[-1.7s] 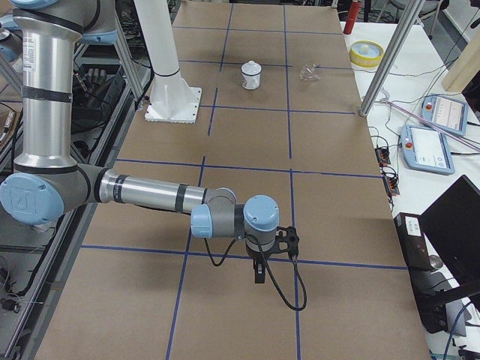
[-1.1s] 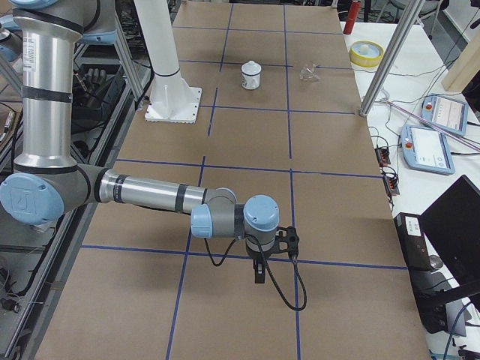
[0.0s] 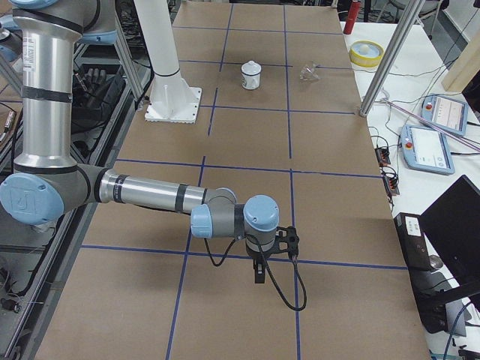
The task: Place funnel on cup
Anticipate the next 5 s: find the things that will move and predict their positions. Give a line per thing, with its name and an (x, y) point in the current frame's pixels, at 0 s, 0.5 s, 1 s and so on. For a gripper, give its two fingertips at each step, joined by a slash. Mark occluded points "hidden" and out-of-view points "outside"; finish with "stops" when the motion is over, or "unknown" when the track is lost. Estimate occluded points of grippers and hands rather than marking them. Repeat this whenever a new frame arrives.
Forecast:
robot's left gripper: outside/(285, 5) (282, 30)/(283, 35) (263, 52)/(266, 57) (256, 59)/(259, 66) (253, 62)/(256, 70) (251, 64)/(253, 72) (250, 66)/(251, 73) stops

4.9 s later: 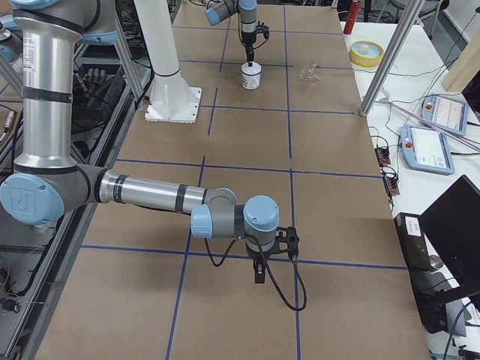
white lid with knob: (251, 67) (251, 55) (251, 44) (247, 52) (242, 61) (240, 65) stops
robot's left gripper: (248, 65)/(250, 70) (251, 62)/(252, 65) (247, 40)/(247, 42) (245, 45)/(244, 48) (239, 59)/(239, 62) (238, 64)/(238, 66) (239, 61)/(239, 67) (256, 49)/(258, 53) (281, 45)/(292, 43) (301, 58)/(314, 53) (308, 65)/(322, 60)

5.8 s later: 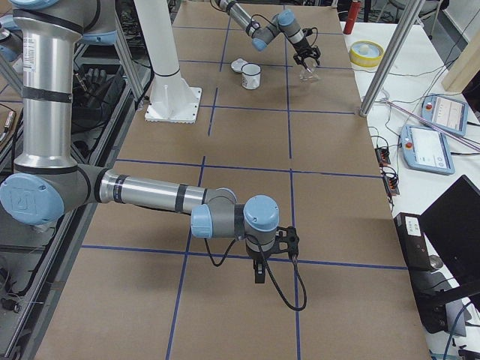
clear funnel: (309, 73) (308, 71) (307, 65) (303, 50) (280, 46) (257, 42) (250, 49) (250, 60) (250, 65) stops
robot's left gripper: (306, 72)/(317, 68) (311, 71)/(314, 71) (318, 60)/(319, 60) (308, 42)/(309, 42) (275, 37)/(276, 37) (257, 45)/(258, 45) (260, 55)/(260, 55) (255, 69)/(255, 69) (254, 71)/(254, 72) (254, 75)/(254, 75) (253, 76)/(253, 77)

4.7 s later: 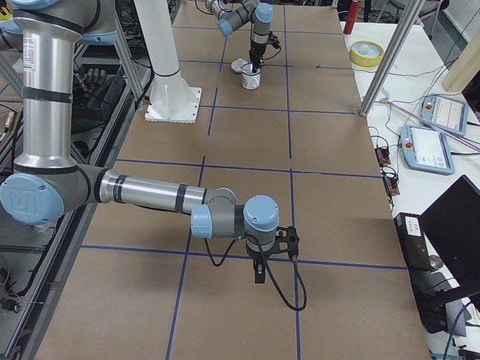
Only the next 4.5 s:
robot's left gripper: (253, 76)/(254, 76) (252, 75)/(254, 78) (250, 65)/(256, 75) (262, 41)/(263, 48) (274, 9)/(271, 17) outside outside stops

